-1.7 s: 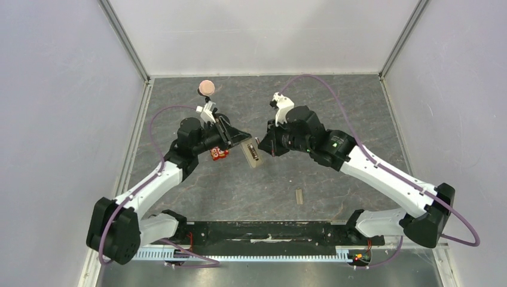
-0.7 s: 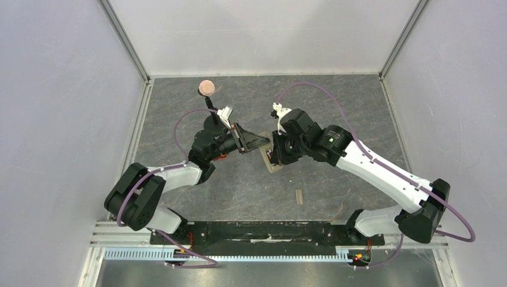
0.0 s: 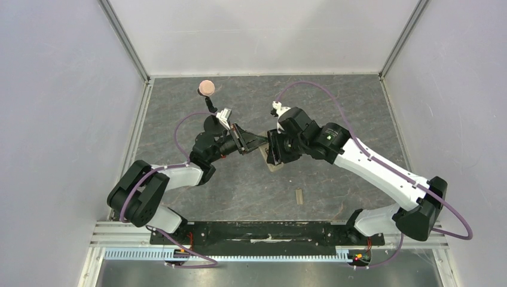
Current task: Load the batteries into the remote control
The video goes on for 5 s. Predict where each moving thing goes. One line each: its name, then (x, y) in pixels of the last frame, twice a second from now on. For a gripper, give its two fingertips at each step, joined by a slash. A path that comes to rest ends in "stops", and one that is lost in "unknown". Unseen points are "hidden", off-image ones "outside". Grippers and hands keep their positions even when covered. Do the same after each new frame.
beige remote control: (270, 152) (268, 146) (265, 139) (263, 137) (263, 138) (263, 138) (262, 141) (265, 147) (262, 154) (251, 159) (245, 162)
small black battery: hidden hidden (267, 140) (266, 139) (265, 140) (265, 141) (265, 143) (267, 150) (264, 157) (254, 163) (248, 166)
robot's left gripper: (268, 140)/(269, 139) (266, 135)/(266, 133) (261, 126)/(260, 124) (259, 124)/(258, 122) (260, 126)/(259, 124) (259, 127)/(259, 125) (259, 129)/(259, 127) (260, 133)/(260, 132) (260, 140)/(261, 140) (244, 144)/(246, 144) (240, 150)/(242, 149)
robot's right gripper: (268, 160)/(277, 158) (278, 152)/(292, 152) (275, 148)/(286, 149) (272, 143)/(282, 144) (270, 144)/(280, 145) (269, 144)/(277, 145) (269, 148)/(275, 149) (267, 151)/(276, 153) (271, 149)/(285, 149) (292, 180)/(310, 179) (296, 197)/(313, 194)

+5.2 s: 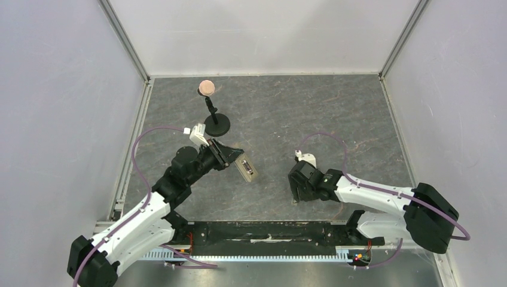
beige remote control: (244, 163) (241, 166) (237, 169) (233, 172) (231, 173) (229, 175) stops
small black battery: (247, 167) (244, 169) (241, 171) (237, 173) (236, 173) (233, 174) (231, 174) (231, 174) (231, 174) (231, 174) hidden
beige battery cover: (296, 196) (294, 195) (292, 195) (291, 194) (291, 194) (291, 194) (289, 193) (284, 189) stops
robot's left gripper: (240, 150)/(242, 150) (236, 162)/(238, 161) (233, 162)/(235, 161) (226, 161)/(227, 160) (220, 164)/(224, 159) (212, 174)/(216, 168) (206, 178)/(211, 171) (196, 179)/(201, 171) (199, 167)/(204, 161) (213, 161)/(220, 158) (234, 166)/(240, 166)
robot's right gripper: (294, 197)/(310, 194) (290, 188)/(307, 187) (291, 188)/(306, 187) (289, 185)/(305, 184) (291, 184)/(307, 182) (292, 191)/(303, 189) (290, 198)/(297, 197) (281, 193)/(288, 191) (276, 179)/(285, 180) (280, 170)/(295, 168) (279, 181)/(294, 176)

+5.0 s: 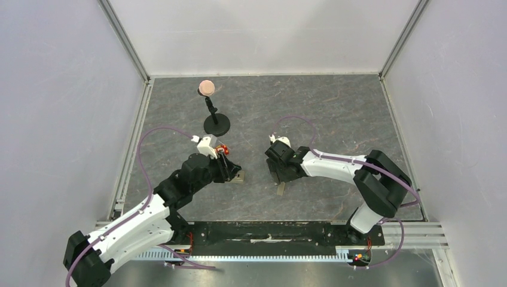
beige battery cover: (281, 187) (288, 193) (290, 196) (290, 196) hidden hidden hidden hidden hidden hidden hidden
robot's left gripper: (234, 167)/(240, 167) (238, 165)/(244, 165) (238, 165)/(244, 165) (227, 153)/(233, 152) (223, 148)/(228, 145) (222, 147)/(228, 145) (223, 150)/(229, 147) (233, 162)/(238, 160) (248, 171)/(254, 169) (254, 175)/(259, 172) (258, 171)/(260, 169)
robot's right gripper: (278, 181)/(294, 176) (290, 185)/(302, 183) (295, 188)/(306, 185) (289, 191)/(295, 177) (296, 202)/(296, 188) (297, 203)/(296, 191) (296, 200)/(296, 195) (288, 193)/(288, 188) (271, 181)/(272, 177) (266, 177)/(266, 172) (265, 177)/(266, 173)

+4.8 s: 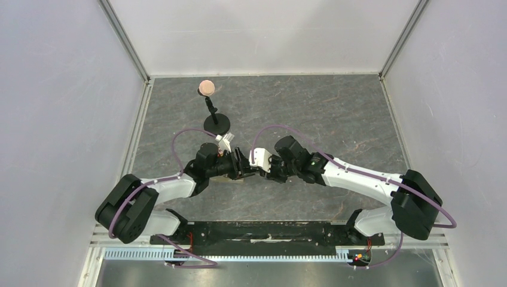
beige battery cover: hidden hidden (253, 164) (250, 165) (248, 164) (246, 164) (243, 167) (239, 172) (229, 172) stops
robot's left gripper: (256, 172)/(261, 170) (261, 169)/(261, 169) (256, 162)/(256, 162) (248, 160)/(248, 160) (246, 159)/(246, 159) (244, 158)/(244, 158) (240, 164)/(241, 160) (212, 164)/(220, 159) (212, 167)/(217, 163) (217, 168)/(221, 164) (218, 169)/(222, 165)
robot's right gripper: (265, 177)/(266, 172) (265, 180)/(266, 171) (260, 170)/(272, 160) (255, 161)/(262, 163) (252, 158)/(255, 160) (247, 162)/(248, 163) (248, 164)/(248, 165) (245, 173)/(246, 174) (232, 170)/(233, 170) stops

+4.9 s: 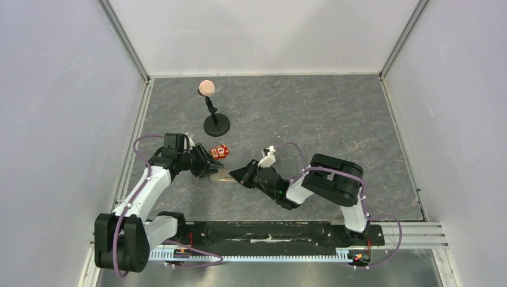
beige battery cover: (226, 174) (226, 174) (226, 174) (225, 174) (224, 174) (223, 175) (224, 179) (227, 188) (228, 193) hidden hidden
robot's left gripper: (218, 170)/(222, 165) (219, 168)/(223, 164) (220, 171)/(223, 167) (223, 170)/(226, 166) (223, 170)/(225, 167) (222, 169)/(224, 167) (222, 169)/(224, 167) (222, 172)/(224, 170) (219, 167)/(221, 164) (211, 164)/(215, 161) (207, 163)/(211, 159)
robot's right gripper: (231, 172)/(232, 172) (234, 173)/(235, 173) (232, 173)/(233, 173) (229, 173)/(231, 173) (226, 171)/(230, 173) (223, 171)/(231, 173) (224, 171)/(233, 174) (233, 178)/(241, 180) (231, 195)/(240, 188) (228, 201)/(236, 190) (229, 196)/(231, 193)

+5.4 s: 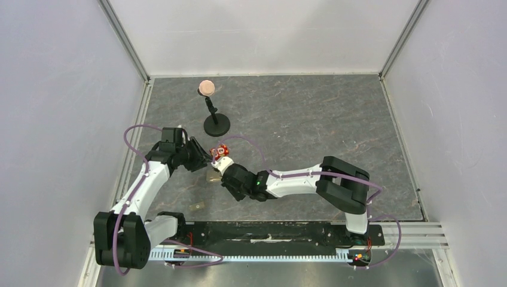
robot's left gripper: (207, 163)/(212, 159) (196, 161)/(202, 157) (170, 137)/(177, 130) (171, 142)/(179, 136) (176, 146)/(184, 140) (203, 152)/(208, 147) (232, 158)/(239, 155) (238, 161)/(245, 157) (242, 162)/(242, 162) (243, 161)/(243, 161) (246, 160)/(246, 160)
robot's right gripper: (233, 190)/(234, 190) (217, 202)/(222, 194) (196, 207)/(200, 198) (198, 204)/(199, 201) (212, 203)/(212, 203) (236, 176)/(236, 176) (248, 170)/(248, 170) (246, 169)/(246, 169) (243, 168)/(243, 168) (243, 170)/(251, 166) (253, 164)/(264, 158)

